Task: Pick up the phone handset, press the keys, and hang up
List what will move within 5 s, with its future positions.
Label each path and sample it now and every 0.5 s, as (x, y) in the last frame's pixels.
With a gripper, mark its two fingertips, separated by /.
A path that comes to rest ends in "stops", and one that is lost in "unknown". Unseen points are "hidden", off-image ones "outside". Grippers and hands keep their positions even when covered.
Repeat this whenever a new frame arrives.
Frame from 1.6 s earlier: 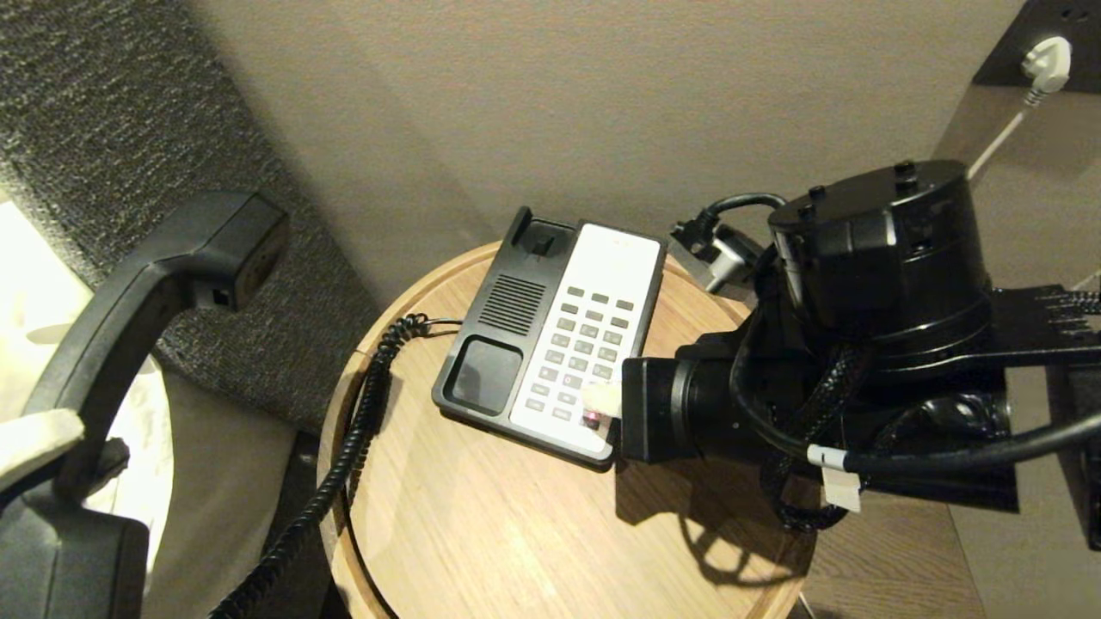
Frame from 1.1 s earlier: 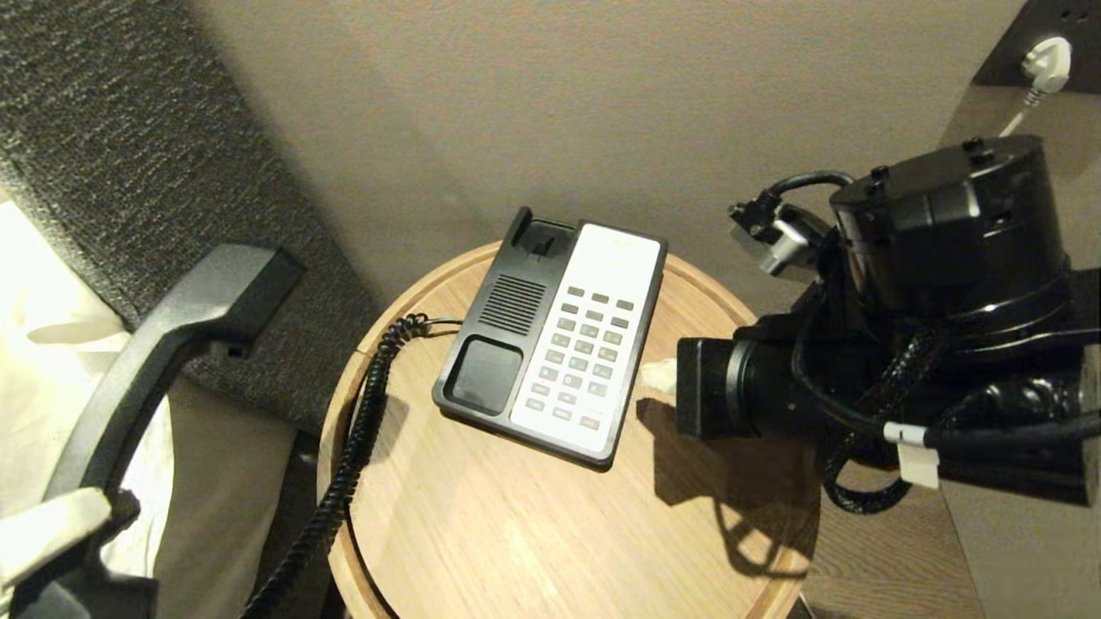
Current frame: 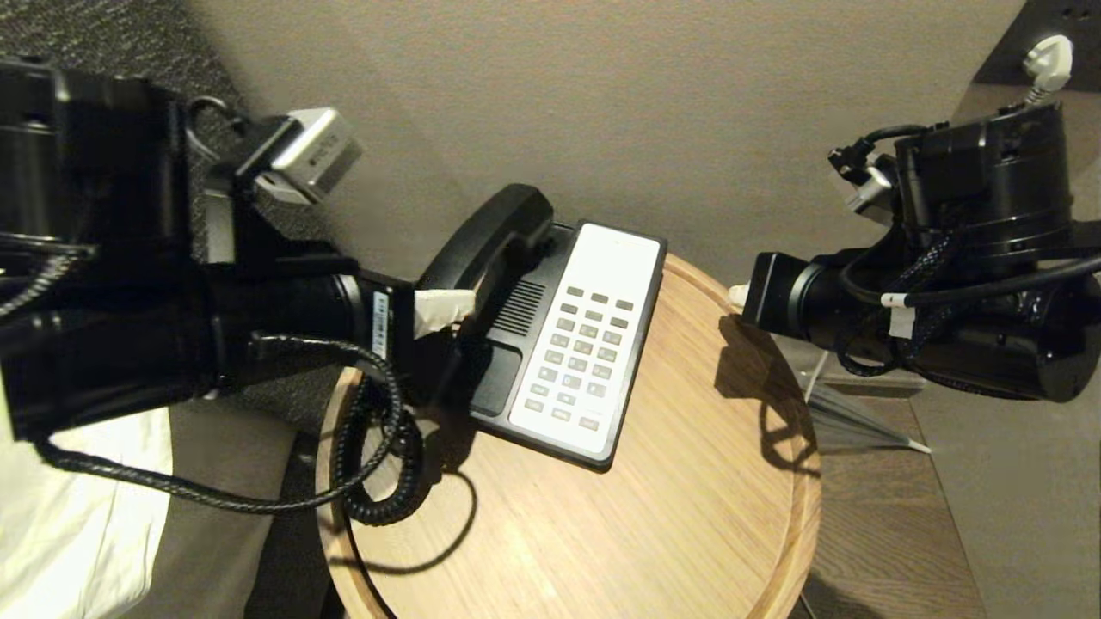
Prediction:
black phone handset: (473, 292) (494, 292) (510, 297) stops
robot's left gripper: (429, 285)/(465, 295) (458, 281)/(495, 290) (481, 283)/(518, 294) (474, 307)/(511, 319) (482, 306)/(518, 318) (487, 313)/(523, 325) (489, 306)/(525, 318) (487, 302)/(523, 313) (488, 314)/(524, 325) (491, 315)/(527, 326) (479, 311)/(547, 333)
robot's right gripper: (734, 296)/(737, 296) (758, 290)/(760, 291) (761, 293)/(764, 294) (765, 292)/(767, 293) (764, 292)/(766, 293) (762, 293)/(764, 294) (761, 295)/(764, 296) (765, 304)/(767, 305) stops

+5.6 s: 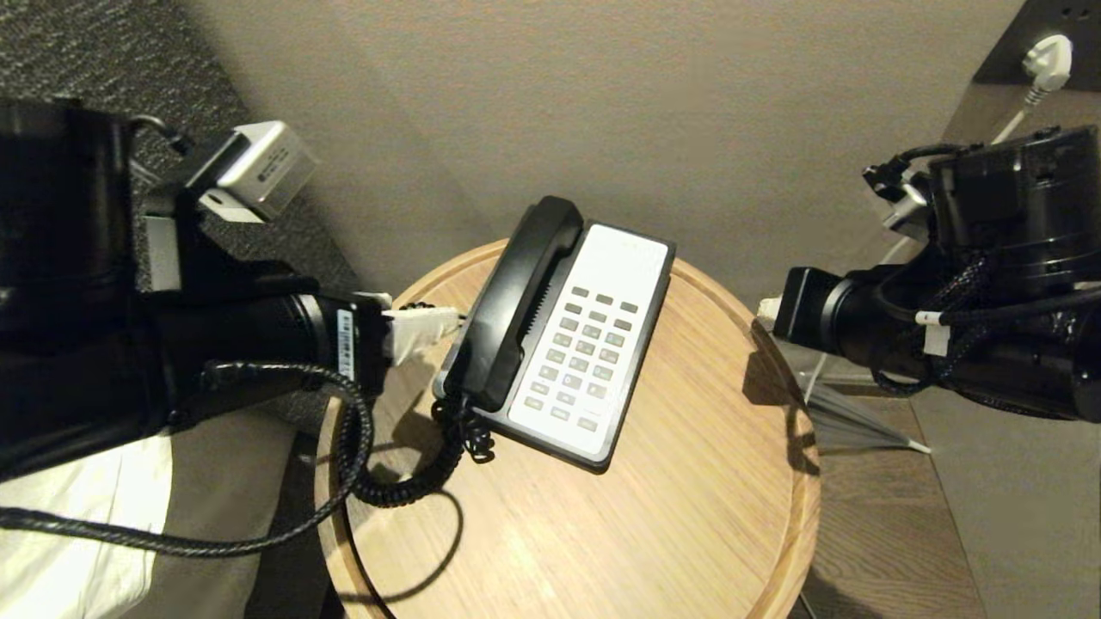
robot's left gripper: (384, 300)/(452, 314) (299, 260)/(302, 259) (137, 280)/(140, 279) (49, 308)/(50, 306) (21, 302)/(22, 300) (2, 305)/(2, 303) (2, 312)/(2, 309) outside (5, 327)/(4, 325) (10, 336)/(10, 334) (6, 338)/(6, 336)
robot's right gripper: (764, 309)/(767, 309) (687, 289)/(689, 290) (638, 366)/(640, 366) (620, 407)/(622, 407) (599, 411)/(601, 411) (588, 414)/(590, 414) (587, 424)/(590, 424) (587, 421)/(589, 421) (593, 397)/(596, 397) (597, 408)/(599, 408) (594, 414)/(596, 414)

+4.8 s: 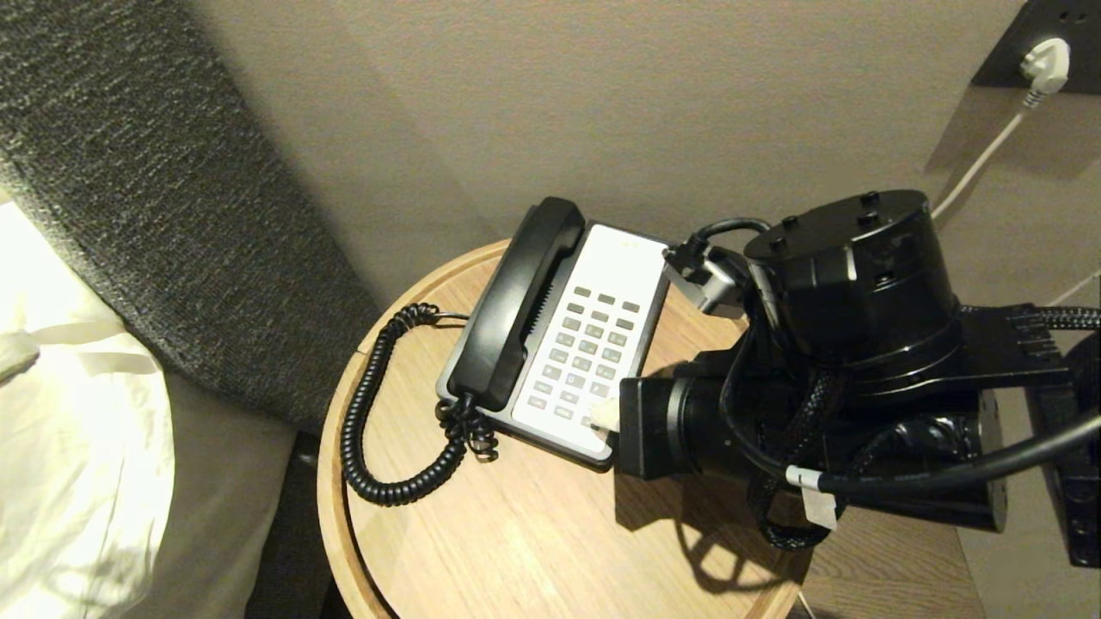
robot's left gripper: (10, 338)/(9, 336) (4, 338)/(4, 336) (3, 340)/(2, 338) (10, 334)/(10, 332) outside outside outside outside stops
robot's right gripper: (595, 411)/(597, 411) (592, 418)/(594, 417) (594, 426)/(596, 425) (605, 392)/(608, 392) (626, 344)/(628, 344) (644, 306)/(646, 307) (695, 310)/(697, 311) (737, 324)/(739, 324) (956, 333)/(958, 334) outside outside

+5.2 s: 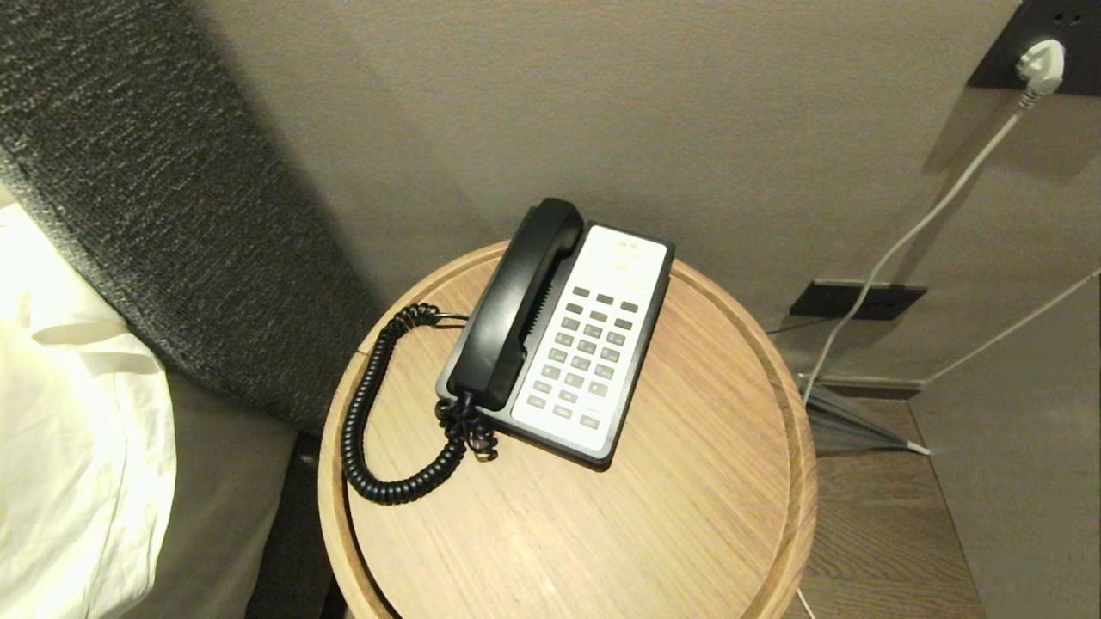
black phone handset: (514, 303) (514, 303) (514, 303) (514, 303) (514, 303) (514, 303) (514, 304) (516, 309) (521, 322) (525, 335) (530, 351)
phone base with white keypad: (557, 340) (557, 340) (557, 340) (557, 340) (557, 340) (557, 340) (557, 340) (557, 343) (558, 351) (560, 362) (561, 375)

